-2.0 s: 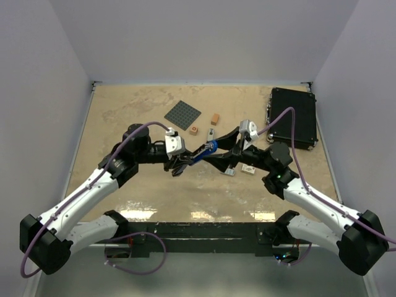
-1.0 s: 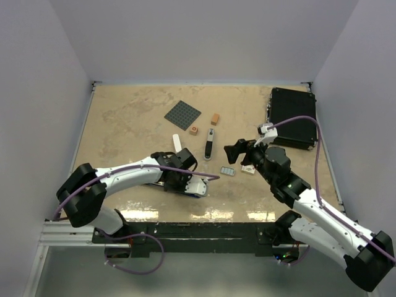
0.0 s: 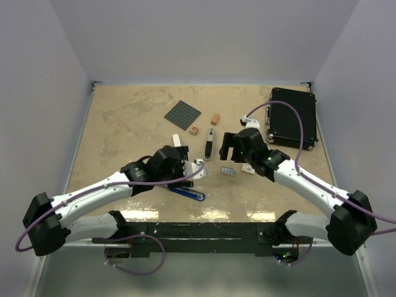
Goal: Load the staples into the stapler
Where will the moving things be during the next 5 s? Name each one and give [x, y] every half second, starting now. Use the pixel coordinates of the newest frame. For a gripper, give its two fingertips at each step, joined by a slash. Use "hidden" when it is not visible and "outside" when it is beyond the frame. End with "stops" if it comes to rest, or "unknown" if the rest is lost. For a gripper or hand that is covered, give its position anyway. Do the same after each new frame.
robot's left gripper: [179, 152]/[182, 175] [140, 132]/[163, 142] [129, 132]/[154, 137] [129, 132]/[154, 137] [130, 132]/[155, 138] [131, 132]/[155, 138] [131, 132]/[156, 138] stops
robot's right gripper: [220, 152]/[240, 153] [226, 166]/[235, 167] [223, 166]/[227, 167] [223, 168]/[228, 169] [220, 169]/[224, 169] [218, 165]/[222, 165] [218, 169]/[219, 169] [216, 175]/[216, 175] [213, 176]/[219, 173] [217, 172]/[223, 169] [217, 175]/[223, 172]

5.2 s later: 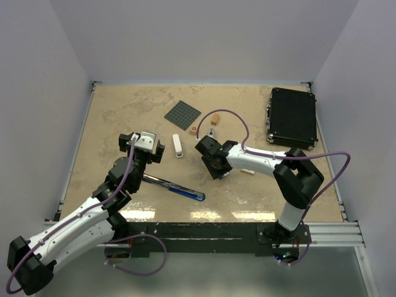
silver staple strip: hidden hidden hidden [222, 174] hidden hidden hidden hidden hidden hidden [205, 183]
robot's left gripper: [134, 132]/[158, 139] [134, 132]/[158, 139] [134, 132]/[158, 139] [134, 132]/[158, 139] [134, 132]/[158, 139] [134, 132]/[158, 139] [134, 132]/[158, 139] [134, 132]/[158, 139] [128, 133]/[153, 138] stops
robot's right gripper: [217, 175]/[223, 172] [219, 174]/[225, 171] [219, 172]/[224, 169] [222, 169]/[226, 166] [220, 175]/[225, 172] [220, 175]/[224, 173] [222, 175]/[224, 173] [220, 170]/[222, 169] [206, 174]/[208, 172] [204, 181]/[206, 179] [203, 183]/[208, 177]

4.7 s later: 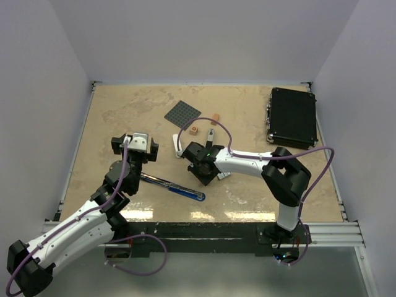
robot's left gripper: [126, 133]/[151, 137] [126, 133]/[151, 137] [126, 133]/[151, 137] [126, 133]/[151, 137] [127, 133]/[152, 138] [111, 133]/[137, 133] [109, 134]/[135, 133] stops
robot's right gripper: [205, 183]/[208, 180] [201, 182]/[207, 176] [203, 184]/[208, 180] [204, 182]/[207, 180] [204, 176]/[206, 175] [190, 178]/[191, 176] [188, 186]/[189, 184] [188, 188]/[189, 186] [187, 190]/[188, 187] stops

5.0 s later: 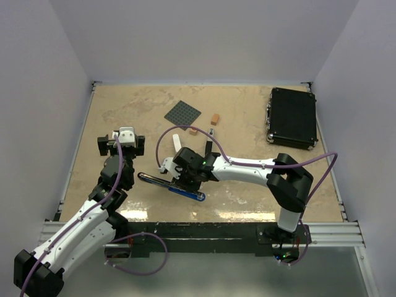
robot's right gripper: [188, 191]/[189, 187] [187, 190]/[188, 186] [187, 191]/[189, 185] [187, 190]/[190, 185] [190, 185]/[192, 181] [190, 188]/[193, 184] [186, 193]/[189, 190] [187, 192]/[188, 191] [189, 185]/[190, 184] [200, 173]/[201, 173] [201, 176]/[203, 175]

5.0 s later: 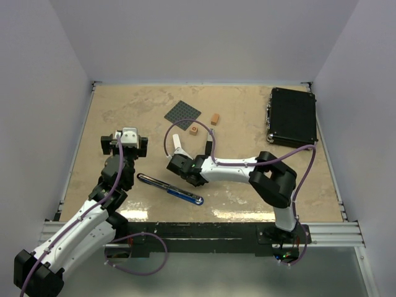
blue stapler: [171, 189] [171, 189] [171, 189] [169, 183] [168, 178] [168, 173] stops
robot's left gripper: [112, 134]/[138, 135] [112, 134]/[138, 135] [104, 135]/[130, 133] [104, 136]/[130, 133] [105, 135]/[131, 133] [106, 135]/[132, 133] stops
robot's right gripper: [201, 177]/[202, 175] [194, 183]/[199, 178] [180, 193]/[187, 184] [181, 192]/[183, 190] [176, 182]/[178, 180] [175, 180]/[185, 172] [195, 172]/[204, 166] [198, 177]/[205, 172] [199, 179]/[202, 176] [198, 178]/[200, 176] [179, 178]/[181, 176]

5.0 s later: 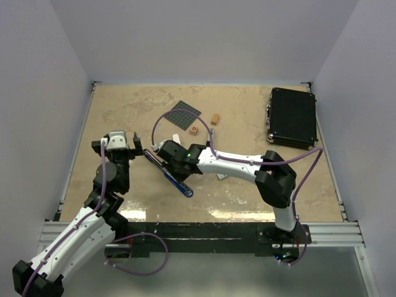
robot's right gripper: [178, 178]/[181, 176] [176, 177]/[178, 175] [177, 179]/[179, 177] [177, 181]/[179, 179] [177, 181]/[179, 179] [177, 181]/[179, 179] [177, 184]/[182, 180] [175, 176]/[182, 170] stops

